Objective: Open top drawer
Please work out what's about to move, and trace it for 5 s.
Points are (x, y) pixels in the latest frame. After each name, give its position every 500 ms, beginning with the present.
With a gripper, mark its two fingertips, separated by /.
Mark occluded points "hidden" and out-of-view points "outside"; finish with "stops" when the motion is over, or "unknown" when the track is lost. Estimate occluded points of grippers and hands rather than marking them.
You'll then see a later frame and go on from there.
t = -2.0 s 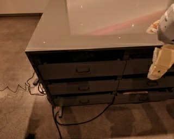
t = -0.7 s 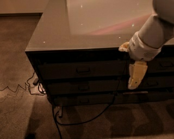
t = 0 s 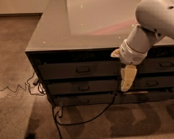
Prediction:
robot gripper: (111, 56)/(124, 90) (105, 56)/(117, 89) (98, 57)/(110, 88) (94, 57)/(106, 87) (94, 56)/(105, 85) (94, 55)/(105, 83) (93, 56)/(105, 84) (96, 59)/(106, 86) (98, 60)/(107, 85) (98, 59)/(105, 84) (98, 59)/(104, 84)

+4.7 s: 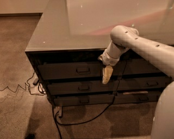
gray drawer with metal handle: (82, 68) (82, 68) (82, 68) (82, 68) (82, 68) (82, 68) (82, 68) (82, 68) (82, 68) (82, 72) (83, 75)
green chip bag: (84, 55) (84, 55) (84, 55) (84, 55) (84, 55) (84, 55) (84, 55) (84, 56) (84, 56) (84, 59) (84, 63)
robot gripper: (98, 59)/(104, 83) (98, 59)/(103, 84) (97, 60)/(102, 85) (97, 61)/(101, 86) (99, 61)/(101, 85) (100, 59)/(102, 83) (99, 59)/(101, 83) (98, 60)/(99, 84) (98, 61)/(99, 84) (99, 66)/(101, 83) (100, 71)/(102, 82)

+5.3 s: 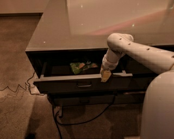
gray drawer with metal handle: (83, 77) (83, 77) (83, 75) (83, 73) (83, 73) (83, 73) (83, 73) (83, 74) (83, 77) (83, 80) (83, 81)
green chip bag: (83, 65) (83, 65) (83, 63) (83, 61) (83, 61) (83, 61) (83, 61) (84, 62) (84, 66) (84, 69) (84, 70)
robot gripper: (101, 74)/(103, 81) (101, 74)/(103, 81) (101, 69)/(105, 84) (101, 63)/(106, 86) (101, 63)/(105, 86) (96, 64)/(105, 87) (95, 66)/(107, 90) (97, 69)/(107, 90) (100, 74)/(108, 89) (104, 79)/(109, 89) (104, 81)/(109, 89)

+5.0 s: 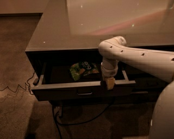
gray drawer with metal handle: (83, 81) (83, 81) (83, 82) (84, 86) stops
green chip bag: (84, 70) (84, 70) (84, 71) (84, 76) (84, 78) stops
robot gripper: (104, 81)/(109, 89) (103, 81)/(110, 93) (101, 81)/(113, 103) (101, 81)/(117, 109) (103, 80)/(120, 109) (105, 74)/(122, 103) (108, 69)/(124, 96) (110, 75)/(120, 91) (112, 80)/(117, 87) (113, 83)/(115, 84) (111, 84)/(113, 85)

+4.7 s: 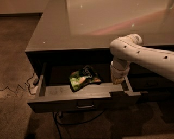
gray drawer with metal handle: (84, 87) (84, 87) (84, 88) (84, 88) (84, 89) (84, 91) (85, 92) (85, 94) (85, 96) (85, 98) (86, 102)
green chip bag: (84, 78) (84, 78) (84, 78) (84, 79) (84, 80) (84, 83) (84, 85) (85, 87) (85, 90) (85, 91) (85, 96)
robot gripper: (113, 83)/(115, 84) (110, 84)/(112, 85) (108, 86)/(110, 88) (107, 89)/(108, 90) (105, 92)/(107, 93) (106, 95)/(108, 97) (107, 99)/(109, 100) (108, 103)/(110, 104) (109, 106)/(111, 107) (109, 107)/(111, 108) (105, 99)/(116, 114)

